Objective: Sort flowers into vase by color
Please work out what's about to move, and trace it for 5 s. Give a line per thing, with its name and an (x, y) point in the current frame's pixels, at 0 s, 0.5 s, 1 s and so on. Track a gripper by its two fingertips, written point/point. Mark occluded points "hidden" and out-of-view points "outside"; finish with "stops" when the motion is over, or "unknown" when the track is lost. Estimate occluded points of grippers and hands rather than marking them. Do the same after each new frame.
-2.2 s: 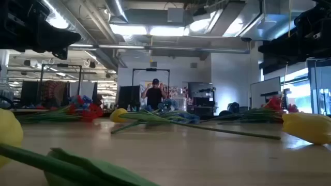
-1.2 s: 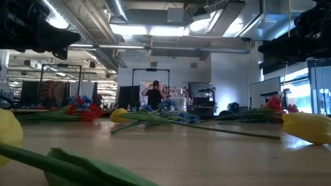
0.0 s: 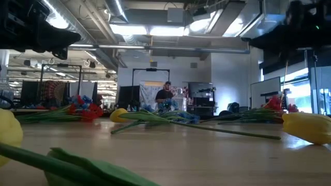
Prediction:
red flower bunch: (260, 112) (260, 112) (260, 112) (260, 112) (259, 112) (258, 113) (258, 114) (257, 115) (256, 115) (255, 114) (249, 107)
robot's right gripper: (246, 46)/(246, 46) (212, 82)/(221, 88) (217, 106)/(232, 113) (225, 112)/(235, 118) (233, 113)/(234, 114) (230, 115)/(238, 120) (229, 119)/(232, 121) (229, 117)/(235, 121) (231, 118)/(238, 121) (230, 116)/(236, 119) (231, 116)/(233, 117)

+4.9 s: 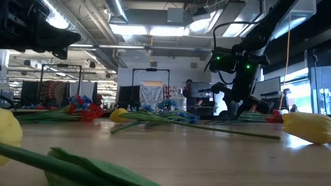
red flower bunch: (256, 115) (223, 74) (185, 13) (180, 24) (176, 34) (174, 39) (169, 45) (168, 49) (168, 54) (167, 59) (167, 60)
robot's left gripper: (79, 37)/(79, 37) (79, 37)/(79, 37) (79, 37)/(79, 37) (79, 37)/(79, 37) (79, 37)/(79, 37) (79, 37)/(79, 37) (78, 18)/(78, 18) (75, 15)/(75, 15) (78, 36)/(77, 36) (86, 48)/(86, 48) (78, 86)/(78, 86)
robot's right gripper: (231, 117)/(235, 119) (213, 76)/(213, 76) (184, 28)/(184, 28) (178, 50)/(178, 50) (176, 54)/(176, 54) (175, 57)/(175, 57) (174, 65)/(174, 65) (175, 67)/(175, 67) (174, 77)/(179, 78) (181, 47)/(189, 51) (177, 30)/(185, 32)

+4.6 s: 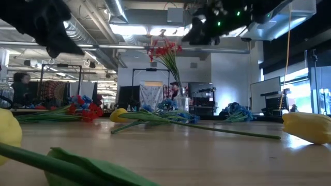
red flower bunch: (65, 112) (65, 112) (65, 112) (63, 112) (73, 100) (124, 46) (162, 19) (173, 24) (178, 21) (195, 14) (195, 24)
blue flower bunch: (68, 108) (68, 108) (68, 108) (68, 108) (66, 110) (95, 111) (116, 110) stops
yellow tulip: (171, 121) (171, 121) (171, 121) (171, 121) (171, 121) (171, 121) (177, 123) (186, 124) stops
robot's left gripper: (84, 58)/(84, 58) (73, 94)/(73, 94) (52, 109)/(53, 109) (43, 114)/(48, 115) (50, 114)/(51, 114) (145, 35)/(145, 35) (168, 12)/(168, 12) (179, 15)/(179, 14) (170, 16)/(173, 12) (129, 52)/(132, 48) (128, 65)/(131, 61)
robot's right gripper: (181, 39)/(189, 43) (179, 34)/(187, 35) (189, 48)/(196, 48) (191, 50)/(197, 50) (193, 51)/(197, 51) (190, 21)/(188, 34) outside/(182, 18) (170, 3)/(169, 20) (174, 7)/(174, 8) outside (198, 32)/(198, 32)

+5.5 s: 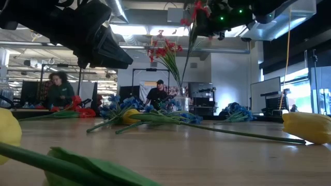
red flower bunch: (194, 34) (193, 39) (191, 46) (184, 57) (181, 62) stops
red flower bunch: (66, 111) (66, 111) (66, 111) (66, 111) (66, 111) (66, 111) (66, 111) (66, 111) (66, 111) (65, 111) (70, 102)
robot's left gripper: (127, 65)/(131, 61) (127, 66)/(131, 62) (127, 65)/(131, 61) (130, 50)/(134, 45) (124, 55)/(128, 50) (98, 79)/(103, 76) (93, 83)/(99, 81) (82, 86)/(90, 85) (64, 105)/(73, 106) (60, 114)/(68, 116) (60, 117)/(63, 118)
robot's right gripper: (191, 34)/(191, 34) (191, 33)/(191, 33) (190, 43)/(190, 43) (185, 56)/(185, 56) (181, 64)/(185, 65) (185, 53)/(194, 56) (183, 46)/(192, 51) (186, 38)/(194, 44) (185, 14)/(192, 21) (192, 15)/(198, 20) (197, 20)/(202, 25)

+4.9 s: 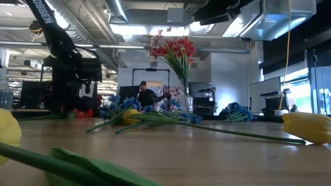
red flower bunch: (65, 111) (93, 66) (121, 21) hidden hidden hidden hidden (198, 37) (190, 49) (185, 58) (186, 56)
robot's left gripper: (58, 116)/(64, 118) (107, 78)/(108, 78) outside outside outside (137, 10)/(135, 4) (131, 24)/(130, 19) (142, 7)/(142, 2) (143, 6)/(143, 1) (135, 22)/(135, 19) (108, 54)/(108, 51)
robot's right gripper: (195, 20)/(200, 25) (193, 24)/(196, 30) outside/(156, 11) outside/(142, 7) (145, 7)/(146, 8) (189, 34)/(190, 35) (195, 53)/(195, 53) (189, 59)/(189, 60) (184, 70)/(184, 71) (181, 82)/(185, 84) (181, 65)/(190, 69)

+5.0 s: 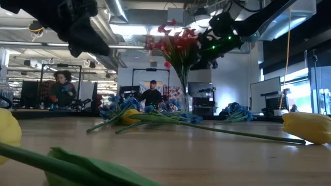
blue flower bunch: (118, 110) (118, 110) (118, 110) (117, 111) (125, 86) (131, 45) (40, 8) (1, 28) hidden hidden hidden
yellow tulip: (186, 124) (186, 124) (186, 124) (186, 124) (194, 125) (201, 126) stops
robot's left gripper: (108, 54)/(108, 51) (96, 85)/(97, 83) (116, 106)/(123, 103) (113, 120)/(124, 117) (129, 113)/(131, 112) (126, 36)/(126, 36) outside outside outside outside outside
robot's right gripper: (181, 65)/(190, 69) (189, 38)/(197, 44) (200, 17)/(209, 24) (202, 17)/(210, 24) (202, 17)/(210, 24) (201, 14)/(207, 23) outside/(200, 7) (184, 1)/(190, 17) (170, 4)/(178, 21) outside/(180, 3) outside/(177, 2)

